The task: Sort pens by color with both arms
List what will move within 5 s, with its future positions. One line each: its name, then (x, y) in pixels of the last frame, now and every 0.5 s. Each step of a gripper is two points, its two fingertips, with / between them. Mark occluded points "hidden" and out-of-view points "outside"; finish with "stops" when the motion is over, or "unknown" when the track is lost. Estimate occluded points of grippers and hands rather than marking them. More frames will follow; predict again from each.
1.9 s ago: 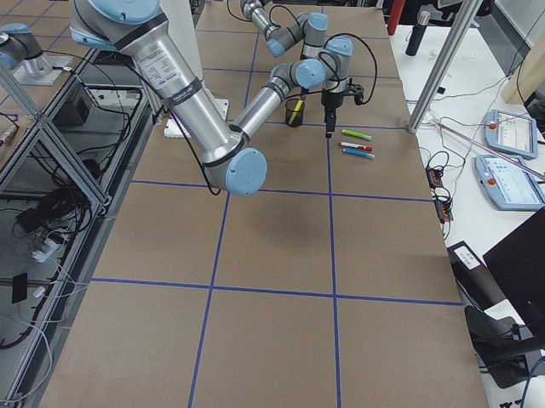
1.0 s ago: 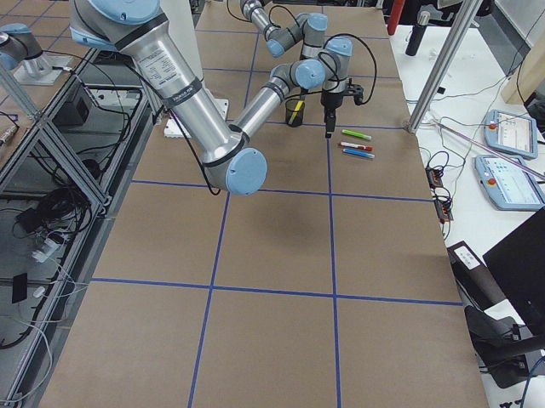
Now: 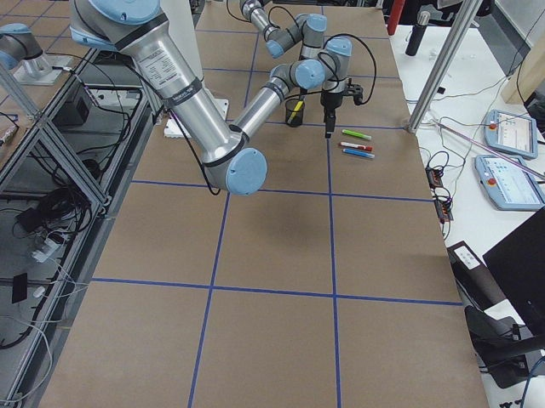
yellow marker pen: (295, 111) (300, 101) (304, 90) (326, 88) (349, 85) (366, 92) (367, 108) (360, 122) (357, 127) stops
robot's left gripper: (301, 99)/(301, 101) (301, 96)/(301, 97) (310, 76)/(310, 76) (328, 60)/(329, 60) (347, 62)/(348, 62) (364, 80)/(365, 80) (365, 103)/(366, 104) (362, 107)/(363, 108) (355, 106)/(360, 108) (351, 105)/(354, 110) (341, 80)/(342, 88)
robot's right gripper: (326, 123)/(327, 137) (326, 123)/(328, 137) (326, 123)/(328, 137) (327, 123)/(330, 138) (331, 132)/(334, 148) (334, 143)/(339, 160) (335, 145)/(341, 162) (335, 146)/(341, 163) (336, 146)/(341, 163) (338, 146)/(343, 163) (342, 156)/(349, 175)

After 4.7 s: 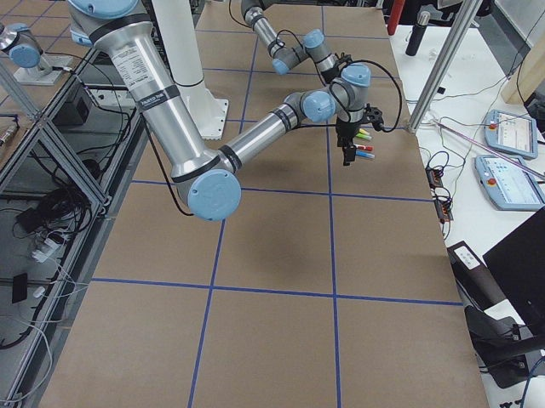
robot's left gripper: (345, 98)/(348, 105) (338, 58)/(337, 68) (340, 12)/(334, 22) outside outside outside stops
robot's right gripper: (340, 148)/(346, 165) (342, 168)/(350, 187) (333, 207)/(343, 232) (314, 255)/(322, 285) (308, 270)/(314, 303) (314, 265)/(317, 297) (320, 256)/(322, 287) (322, 251)/(325, 281) (324, 247)/(327, 277) (325, 242)/(329, 272) (325, 241)/(329, 271)

